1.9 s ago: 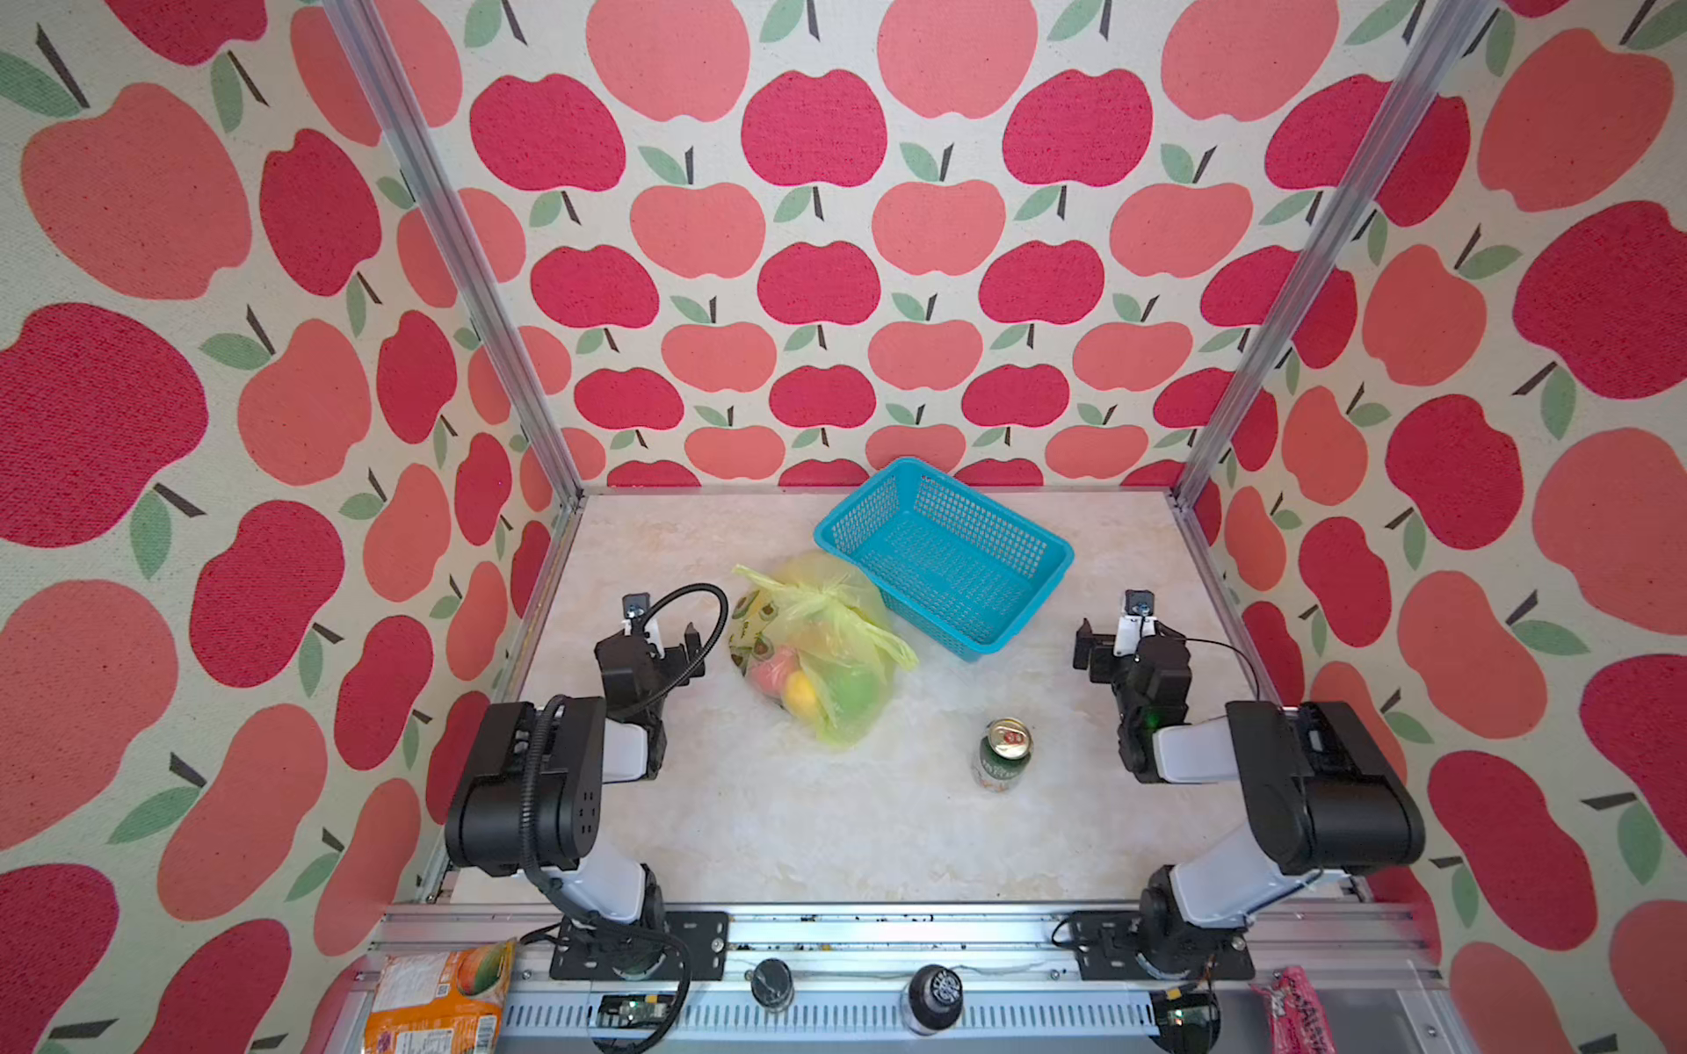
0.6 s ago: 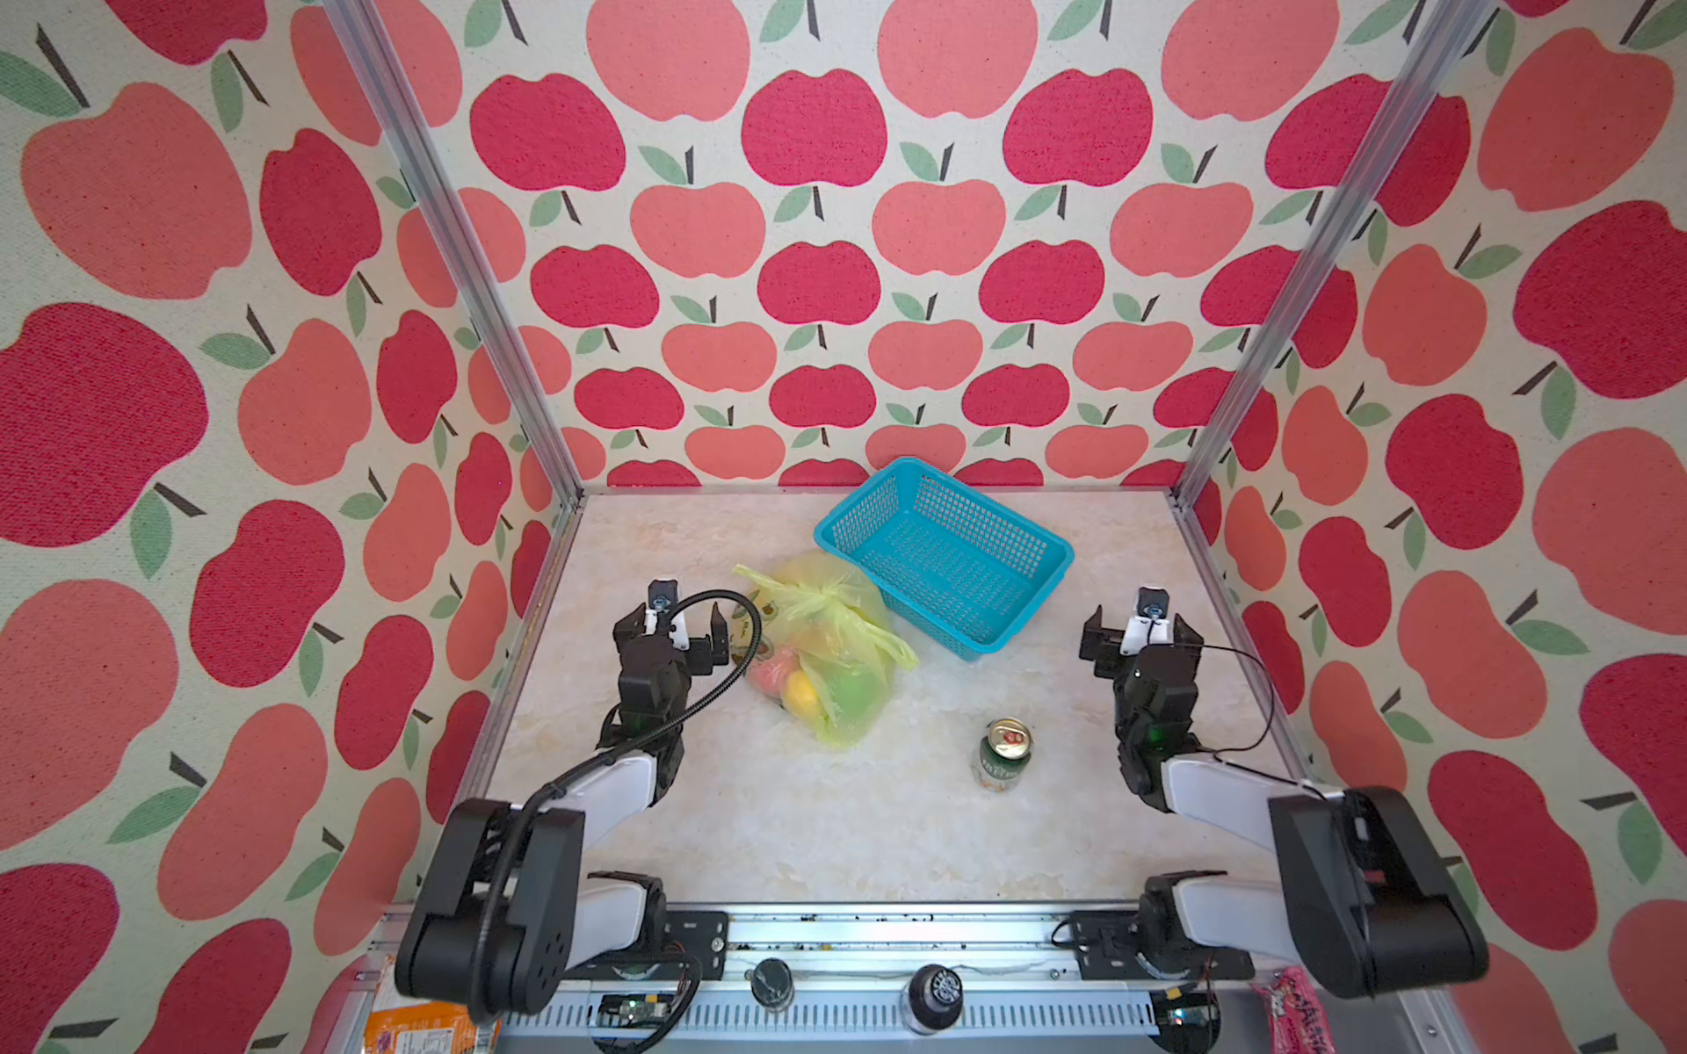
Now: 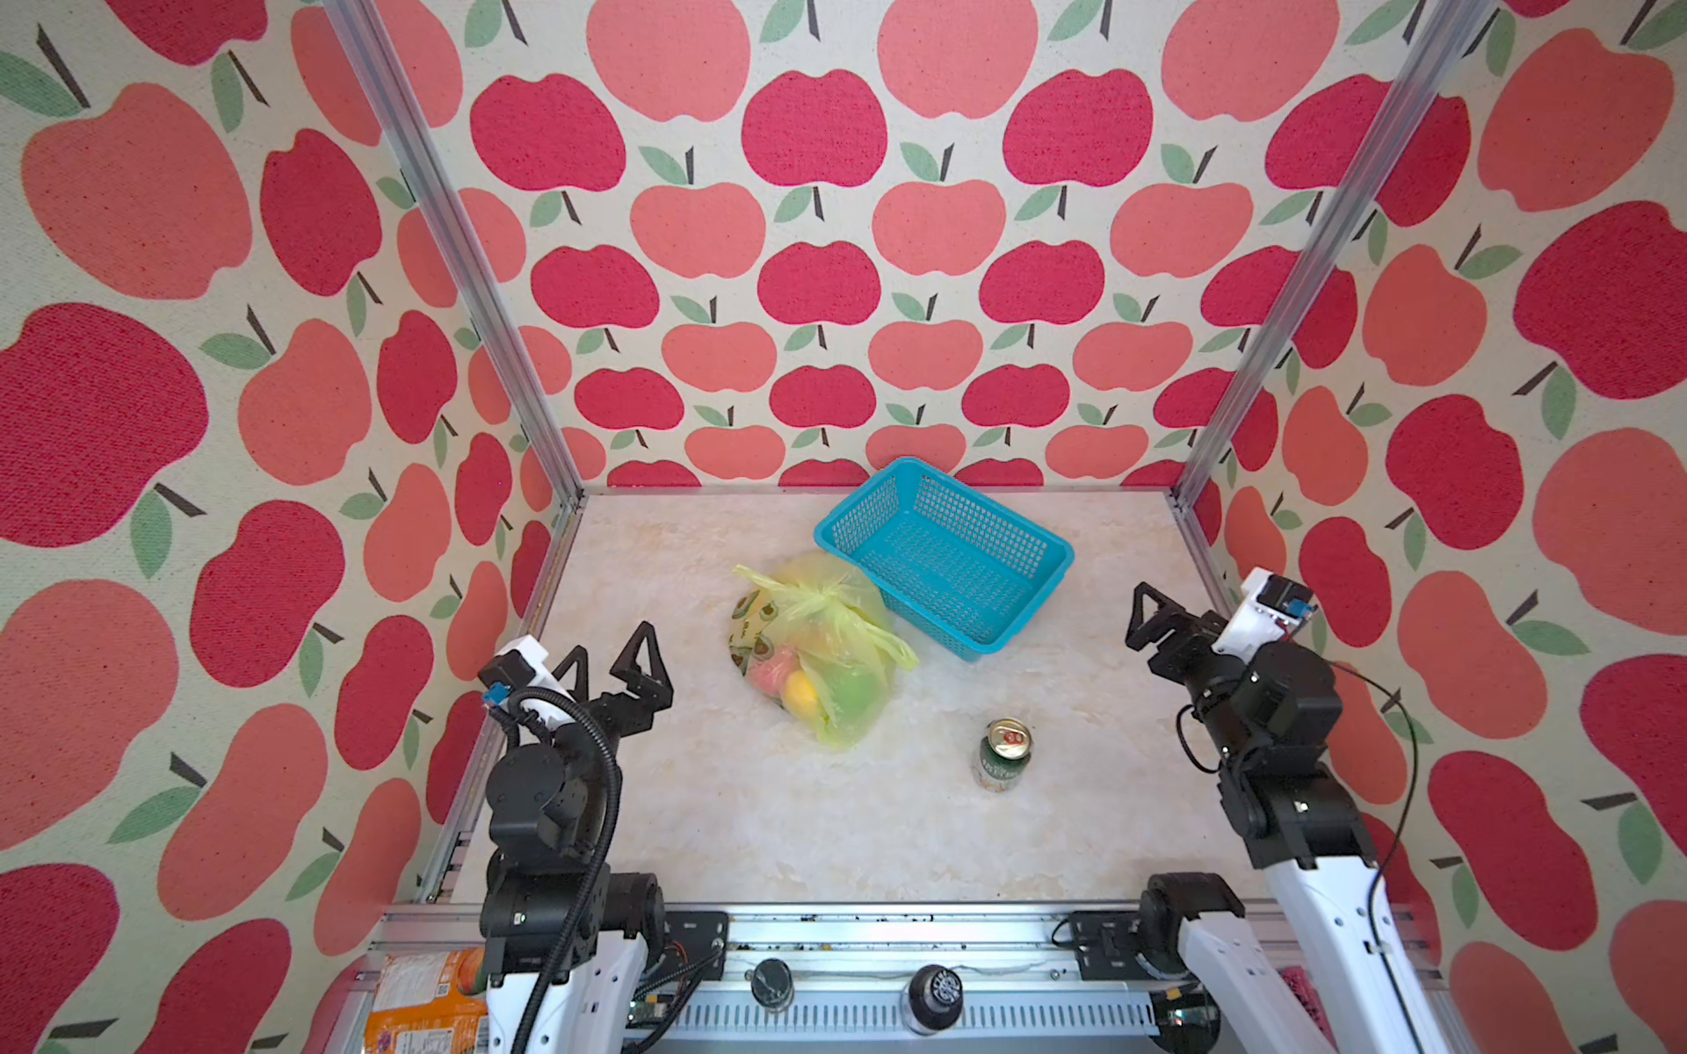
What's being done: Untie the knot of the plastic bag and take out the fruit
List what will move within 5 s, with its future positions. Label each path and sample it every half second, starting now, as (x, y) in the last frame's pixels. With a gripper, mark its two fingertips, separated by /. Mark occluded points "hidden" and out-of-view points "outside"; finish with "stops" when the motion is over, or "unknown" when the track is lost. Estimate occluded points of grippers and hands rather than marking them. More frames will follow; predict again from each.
pink-red round fruit: (772, 672) (772, 672) (772, 672) (772, 672) (772, 672) (772, 672) (772, 674) (780, 686) (786, 695) stops
green fruit: (851, 693) (851, 693) (851, 693) (851, 693) (851, 693) (851, 693) (850, 695) (857, 711) (861, 724) stops
left gripper: (577, 651)/(648, 624) (619, 673)/(673, 655) (632, 684)/(680, 668) (639, 637)/(684, 617) (677, 612)/(713, 602) (704, 600)/(733, 597) (699, 559)/(727, 559) (734, 531)/(755, 545) (773, 530)/(789, 554) (797, 539)/(809, 565) (820, 549)/(829, 575)
right gripper: (1141, 585)/(1210, 614) (970, 627)/(1010, 629) (889, 675)/(922, 658) (863, 689)/(895, 666) (854, 685)/(887, 661) (849, 684)/(884, 661) (845, 664)/(862, 649) (859, 668)/(867, 659) (868, 683)/(876, 674) (864, 692)/(872, 683) (860, 702)/(868, 691)

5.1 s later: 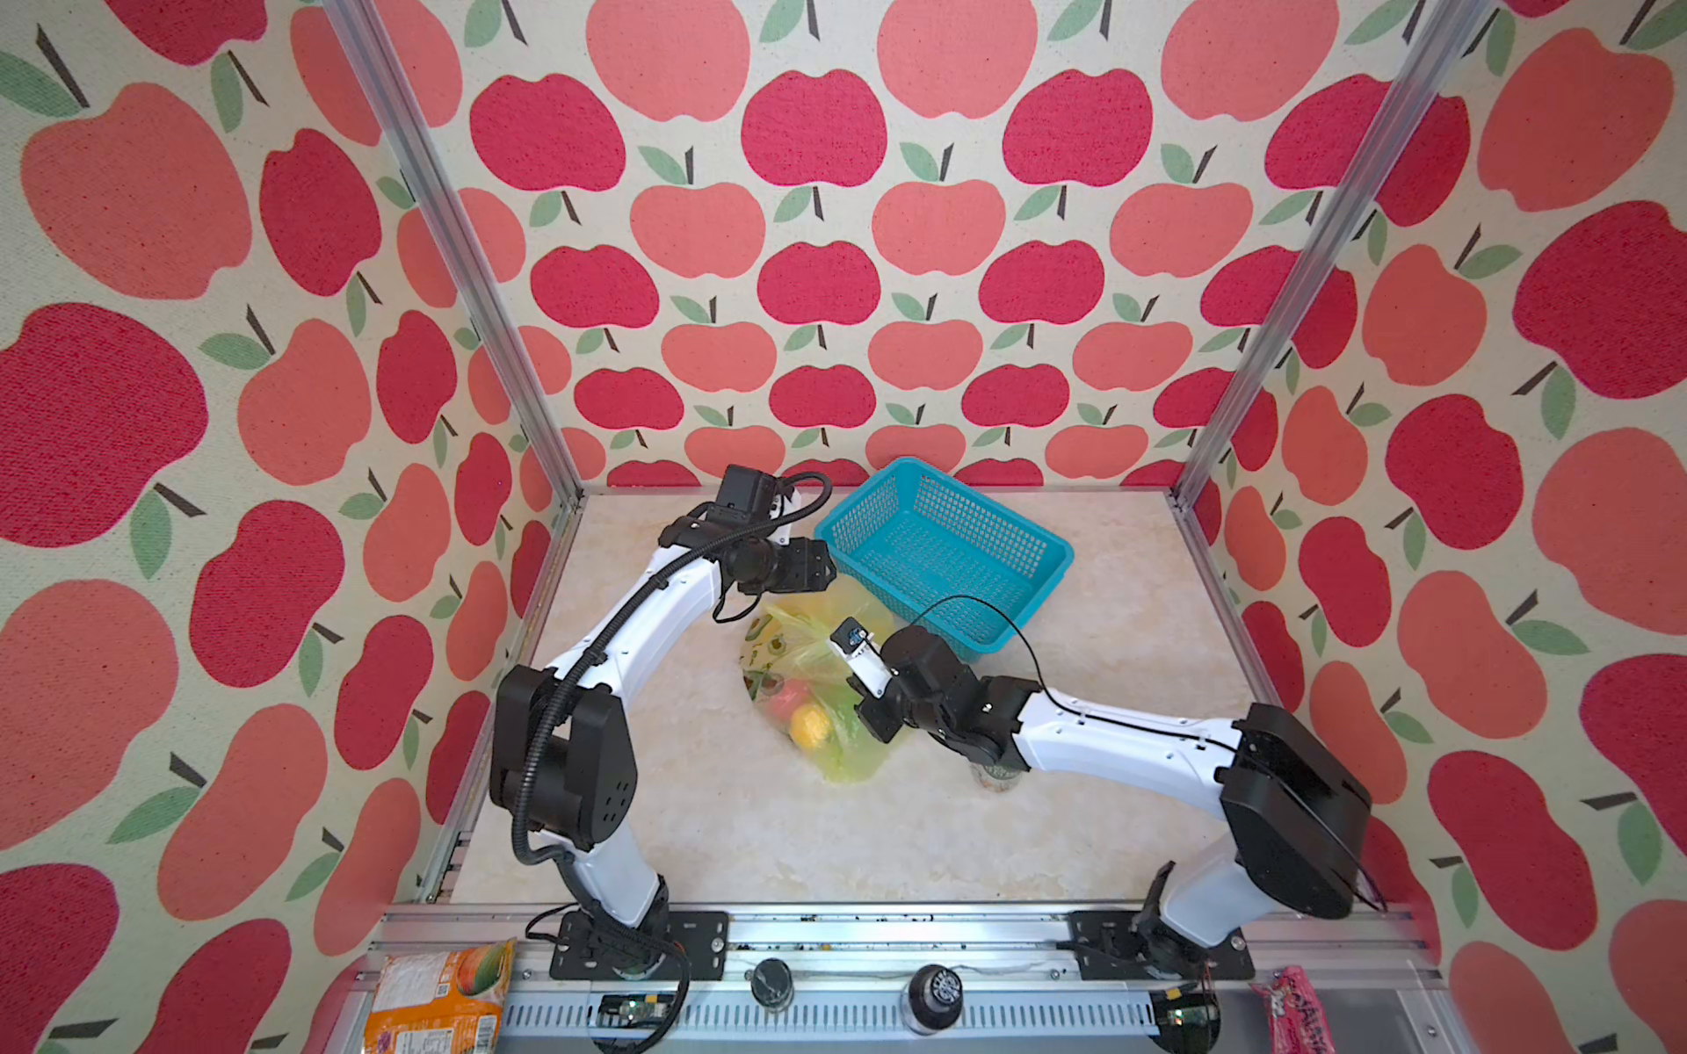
yellow plastic bag: (825, 677) (825, 677) (825, 677) (802, 659) (793, 650) (789, 645) (786, 642) (783, 638) (751, 648) stops
round yellow fruit: (812, 725) (812, 725) (812, 725) (828, 720) (841, 708) (844, 701) (845, 695) (846, 689) (804, 690) stops
green fruit: (857, 733) (857, 733) (857, 733) hidden hidden hidden hidden hidden (825, 648) stops
orange fruit: hidden hidden hidden hidden (764, 661) (763, 659) (761, 655) (760, 652) (722, 648) stops
left gripper: (825, 551)/(833, 577) (841, 561)/(846, 590) (825, 590)/(833, 598) (757, 568)/(760, 580) (708, 573)/(713, 584) (685, 577)/(690, 589) (667, 579)/(672, 594) (649, 582)/(655, 600) (651, 588)/(664, 614) (614, 588)/(638, 627) (617, 585)/(641, 632)
right gripper: (859, 704)/(867, 693) (859, 704)/(867, 693) (859, 704)/(867, 693) (868, 695)/(876, 685) (883, 680)/(891, 672) (897, 669)/(906, 662) (911, 660)/(921, 653) (925, 650)/(935, 645) (883, 643)/(925, 632) (775, 559)/(804, 543) (746, 585)/(772, 567)

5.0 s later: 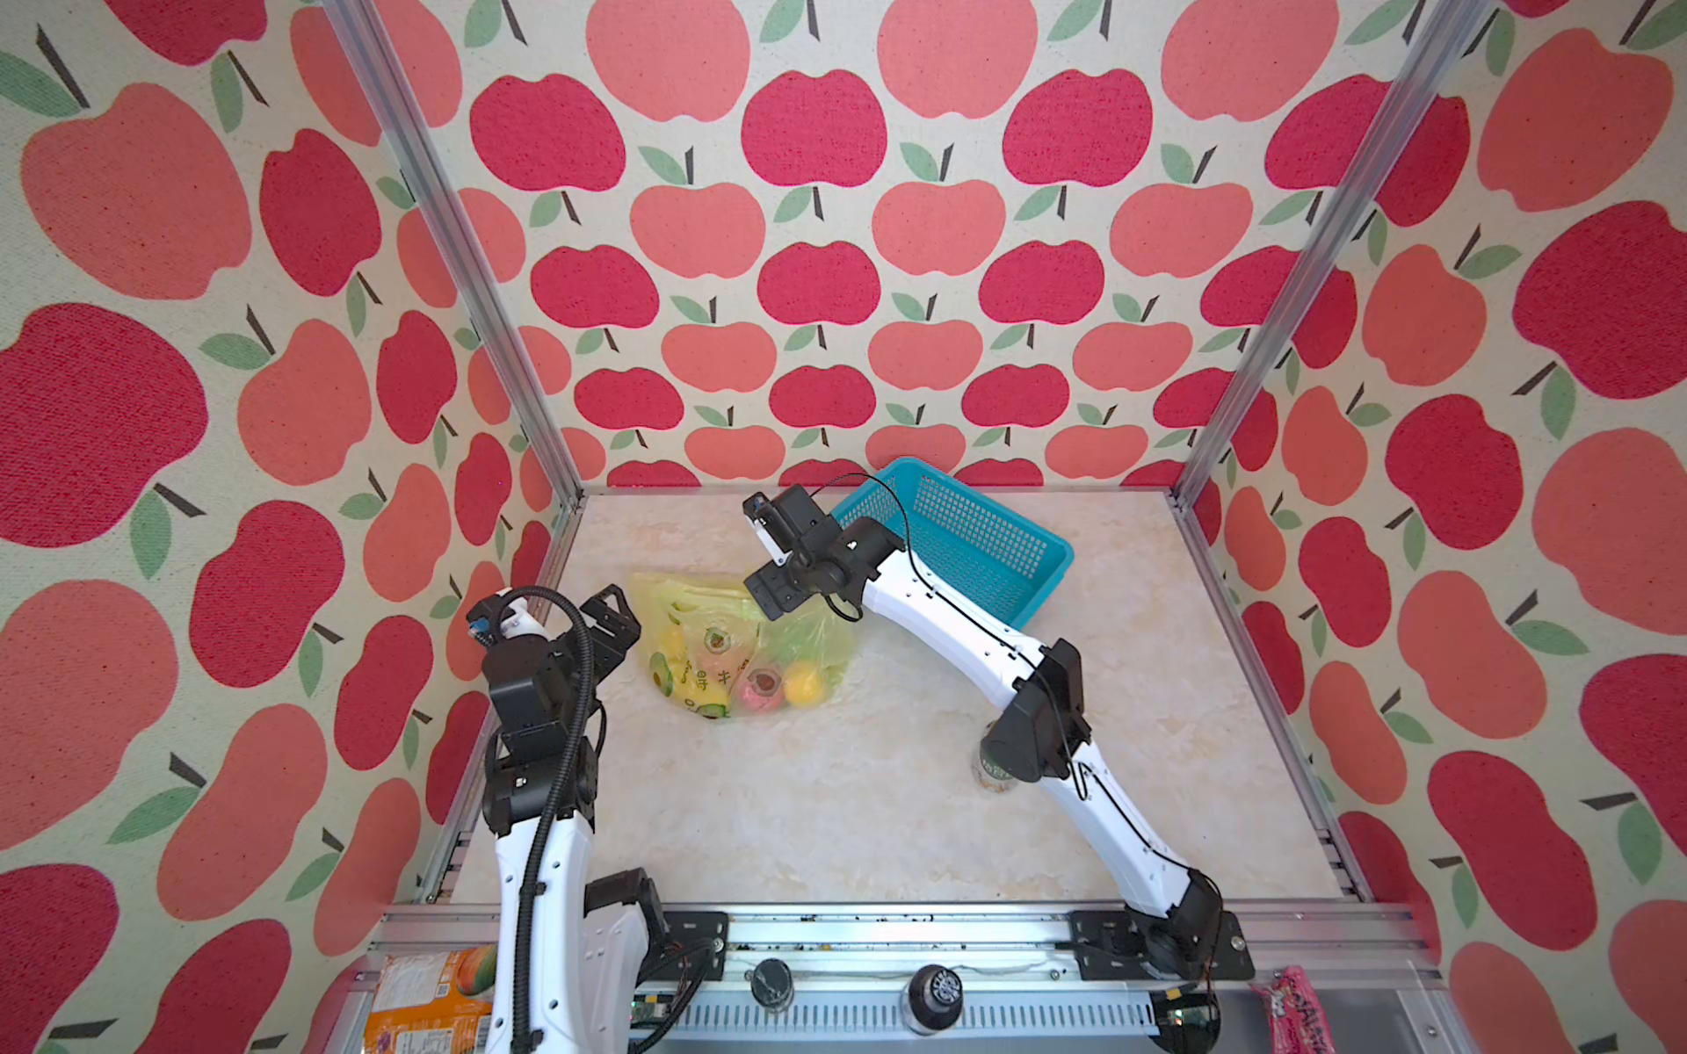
yellow plastic bag: (743, 643) (760, 639) (786, 633) (791, 641) (791, 648) (793, 649) (796, 645) (796, 641) (779, 611) (731, 589) (738, 628)
pink-red round fruit: (759, 688) (766, 690) (794, 691) (799, 699) (804, 704) (807, 707) (807, 709) (807, 707) (832, 670) (758, 667) (796, 676)
round yellow fruit: (801, 682) (809, 686) (841, 691) (841, 699) (847, 706) (849, 711) (849, 714) (849, 714) (880, 672) (808, 676) (843, 667)
green fruit: (822, 643) (830, 652) (859, 659) hidden hidden hidden (873, 672) (873, 672) hidden hidden hidden
orange fruit: (720, 646) (730, 656) (749, 657) (753, 664) (763, 666) (769, 667) (772, 667) (775, 667) (786, 656) (715, 653) (750, 670)
yellow banana-like fruit: (693, 672) (699, 676) (720, 670) (723, 675) (728, 677) (732, 675) (735, 672) (735, 672) (740, 663) (661, 638) (691, 670)
left gripper: (617, 585)/(641, 632) (708, 570)/(723, 622) (723, 575)/(733, 621) (763, 576)/(765, 613) (749, 567)/(753, 585) (738, 561)/(743, 571) (730, 556)/(735, 566) (723, 554)/(729, 564) (676, 549)/(683, 562) (603, 509)/(611, 522) (607, 612)/(615, 626)
right gripper: (746, 585)/(772, 567) (792, 603)/(805, 593) (818, 605)/(826, 597) (825, 619)/(833, 611) (844, 638)/(852, 630) (826, 619)/(836, 611) (786, 577)/(799, 570) (797, 584)/(805, 576) (809, 549)/(817, 543) (789, 515)/(798, 511) (784, 534)/(795, 531)

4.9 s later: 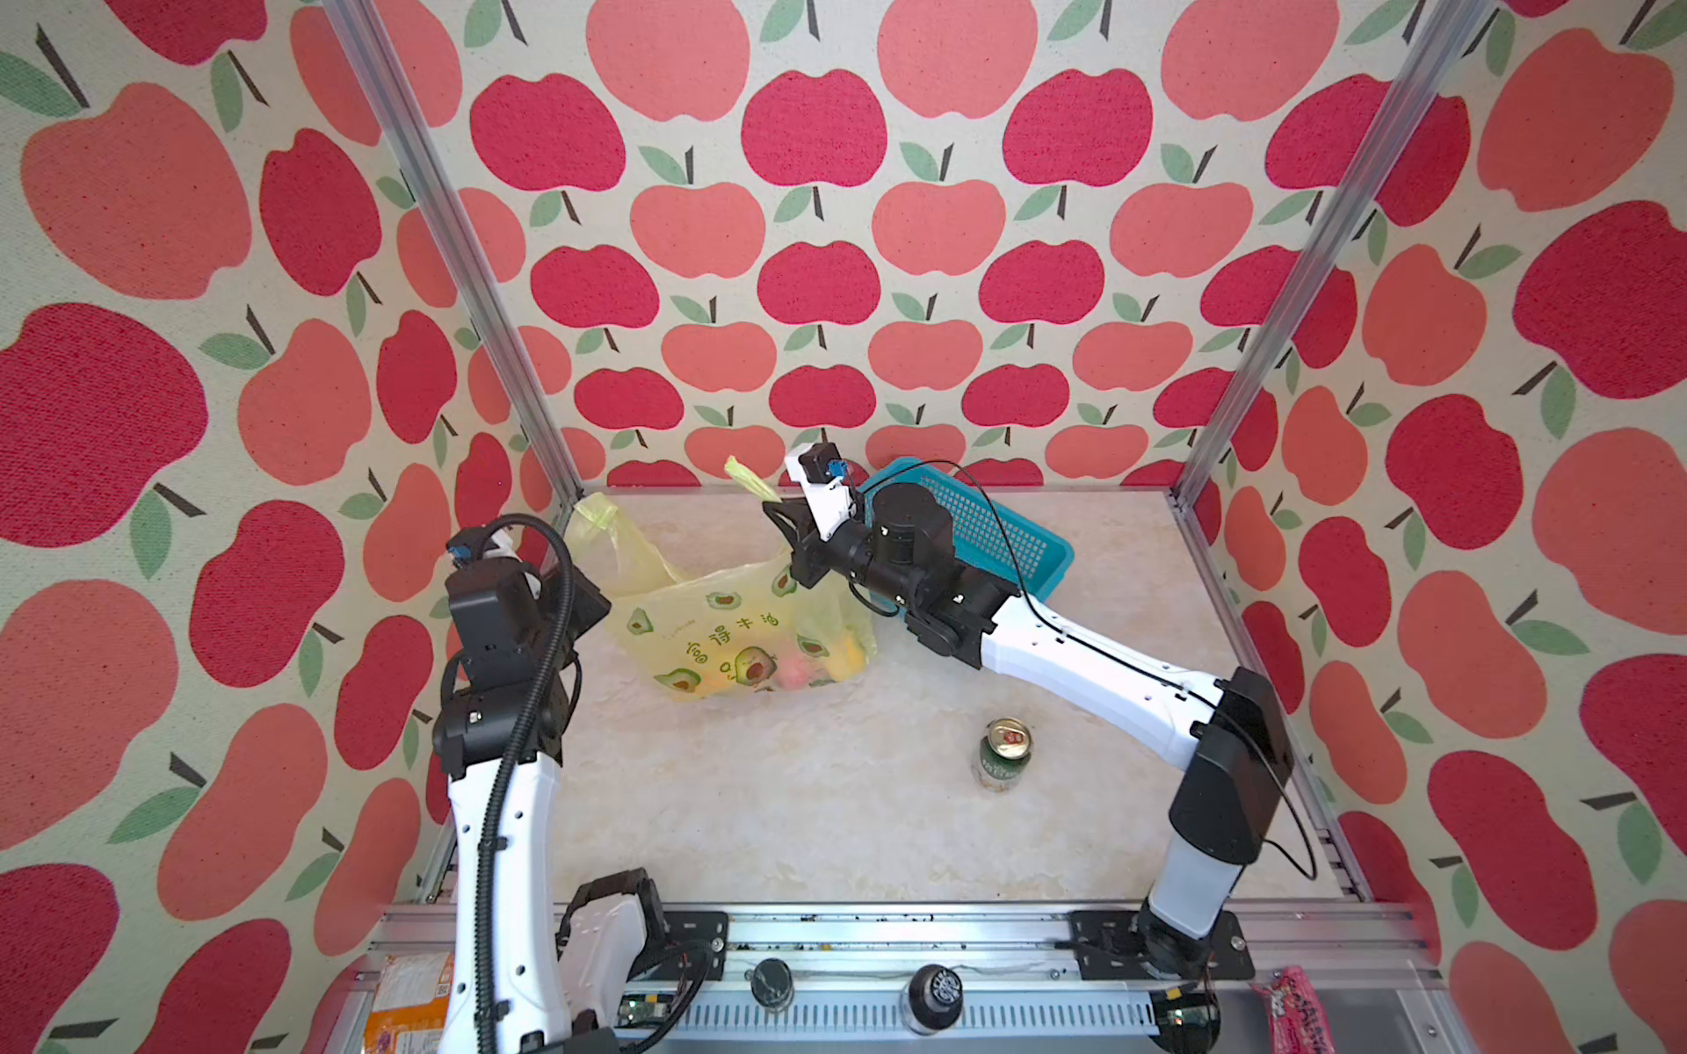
yellow plastic bag: (735, 617) (749, 672) (751, 672) (754, 672) (769, 676) (781, 678) (798, 695) (801, 694) (807, 682) (812, 631) (817, 618)
pink-red round fruit: (796, 669) (796, 701) (796, 693) (796, 685) (803, 685) (811, 694) (829, 702) (834, 708) (838, 719) (832, 689) (809, 678)
round yellow fruit: (843, 659) (843, 698) hidden hidden (851, 685) (853, 691) (876, 695) (880, 697) (877, 704) (870, 667) (866, 662)
green fruit: hidden (820, 656) hidden hidden (833, 669) hidden hidden hidden (860, 668) (854, 630) (859, 624)
orange fruit: (751, 664) (743, 693) (742, 690) (741, 688) hidden (754, 690) hidden hidden (785, 707) (785, 673) (775, 661)
oblong yellow fruit: hidden (756, 643) (756, 644) (756, 646) hidden hidden hidden hidden (818, 677) (816, 649) (816, 636)
yellow banana-like fruit: (691, 669) (693, 675) (695, 675) (696, 675) hidden (730, 682) hidden hidden (759, 679) (767, 644) (766, 651)
left gripper: (601, 596)/(609, 609) (630, 677)/(638, 693) (684, 618)/(691, 650) (738, 559)/(743, 606) (727, 589)/(778, 597) (809, 590)/(835, 616) (807, 674)/(829, 691) (810, 657)/(825, 670) (814, 605)/(824, 615) (823, 537)/(833, 546) (823, 550)/(833, 561)
right gripper: (772, 511)/(783, 509) (833, 624)/(843, 622) (817, 632)/(828, 630) (801, 640)/(812, 638) (865, 647)/(876, 644) (884, 653)/(895, 650) (905, 645)/(916, 642) (899, 658)/(927, 646) (897, 667)/(957, 645) (945, 675)/(1001, 649) (948, 683)/(1002, 654)

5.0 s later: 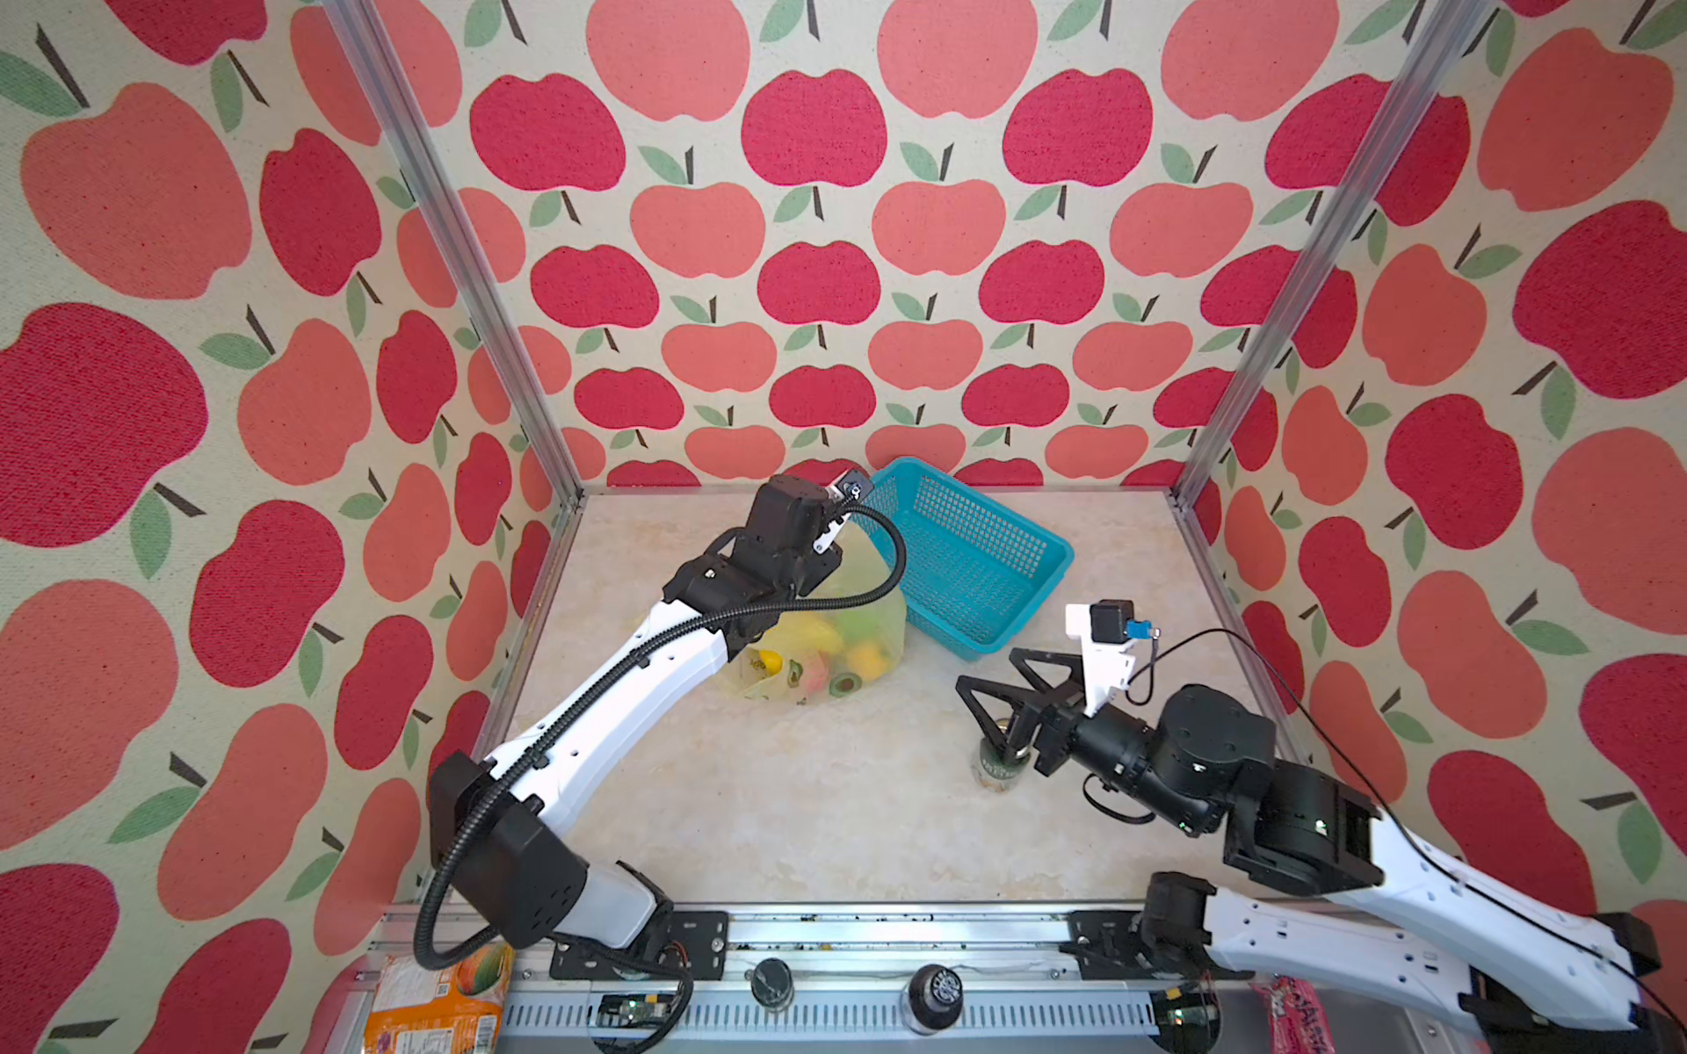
yellow plastic bag: (817, 617) (812, 632) (812, 630) (799, 634) (770, 630) (786, 632) (791, 637) stops
pink-red round fruit: (809, 677) (799, 690) hidden (795, 679) (821, 671) (825, 656) (831, 648) (832, 648) (837, 651) hidden (841, 648)
round yellow fruit: (867, 661) (846, 675) hidden hidden hidden hidden hidden hidden hidden hidden (841, 611)
green fruit: (859, 624) hidden hidden hidden hidden (730, 664) (736, 663) (741, 661) (746, 664) stops
orange fruit: (775, 661) hidden hidden hidden hidden (767, 619) (764, 621) (762, 622) (767, 625) stops
oblong yellow fruit: (817, 635) (804, 646) hidden (753, 646) (766, 649) (787, 641) (796, 639) stops
yellow banana-like fruit: (767, 651) (756, 659) (746, 640) (728, 637) (737, 652) (757, 669) (766, 679) (764, 680) (771, 683) stops
left gripper: (825, 548)/(836, 559) (788, 580)/(796, 590) (778, 580)/(785, 590) (747, 580)/(752, 590) (708, 581)/(713, 591) (730, 585)/(736, 596) (738, 586)/(743, 597) (740, 586)/(745, 597) (745, 589)/(750, 600) stops
right gripper: (957, 680)/(1012, 651) (820, 727)/(865, 701) (714, 704)/(762, 685) (827, 707)/(837, 699) (843, 635)/(854, 629) (881, 646)/(894, 639) (875, 641)/(922, 619) (872, 641)/(940, 607) (890, 650)/(957, 611) (845, 647)/(896, 617) (834, 629)/(860, 612)

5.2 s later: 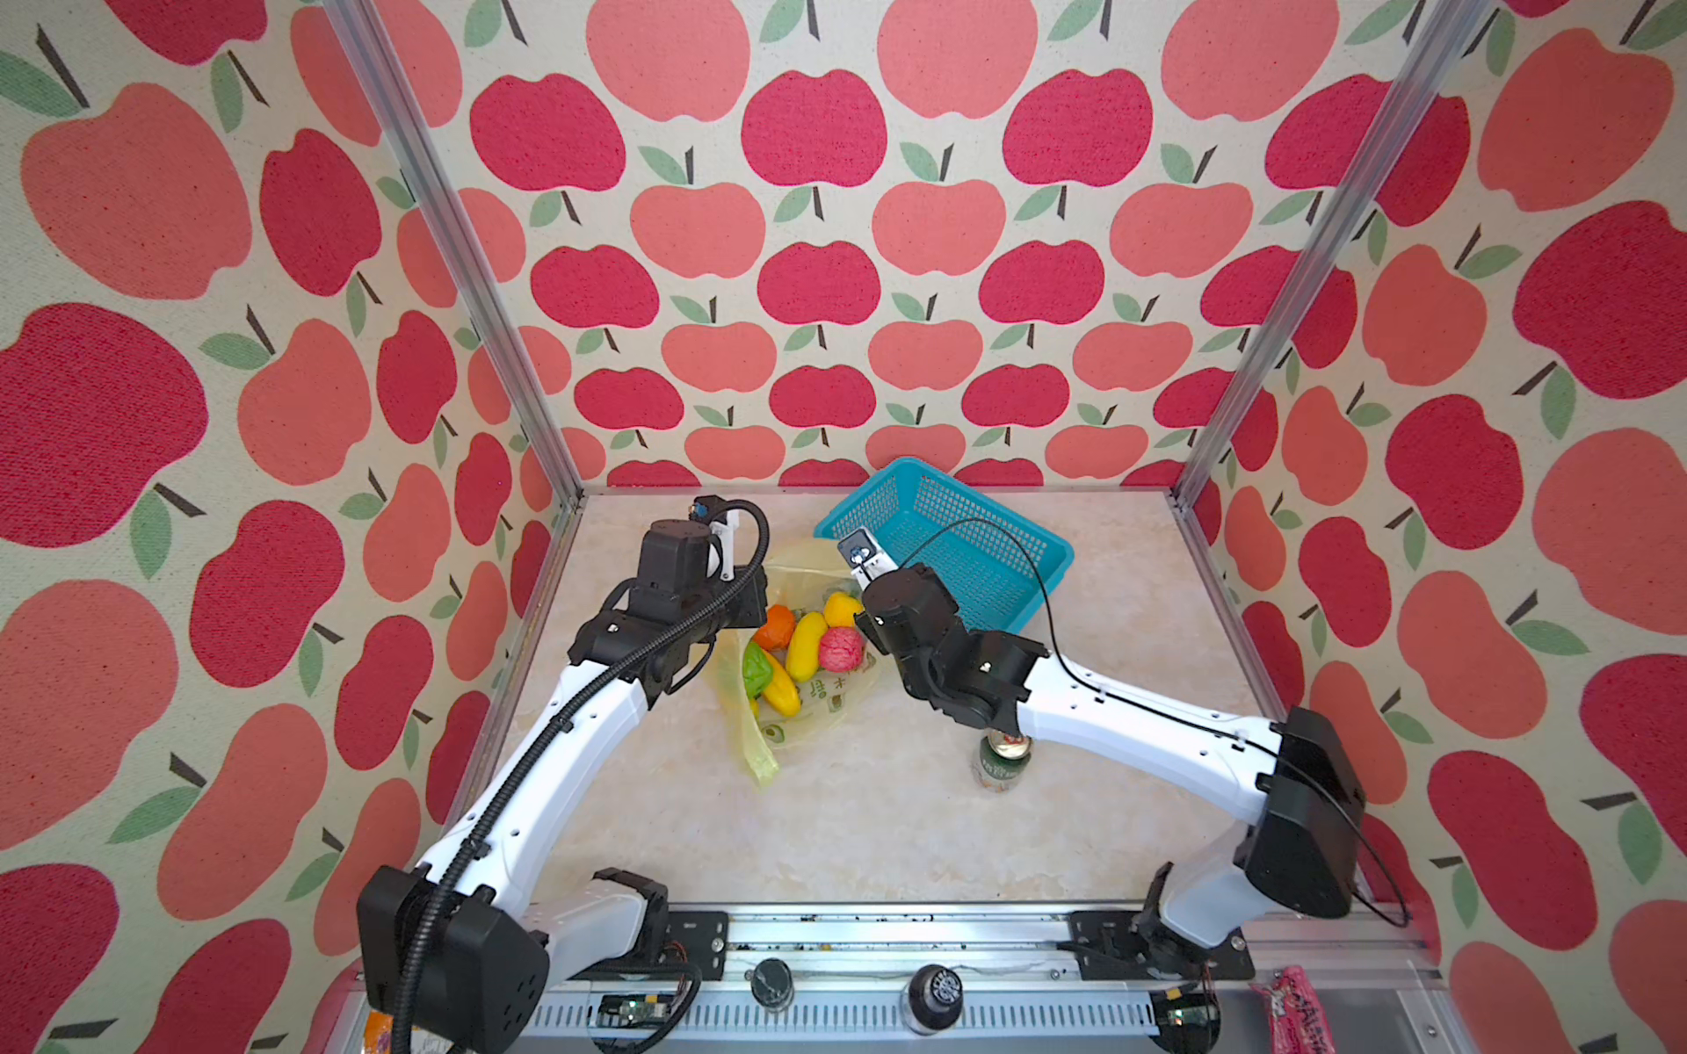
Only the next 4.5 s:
yellow banana-like fruit: (778, 685) (780, 690) (780, 690) (780, 690) (780, 690) (780, 690) (778, 693) hidden hidden (722, 696)
right gripper: (859, 617)/(880, 601) (880, 617)/(928, 580) (899, 614)/(983, 564) (883, 624)/(967, 574) (812, 717)/(853, 688) (785, 743)/(807, 717) (778, 714)/(801, 690) (756, 701)/(782, 674) (751, 696)/(772, 672) (786, 710)/(802, 689)

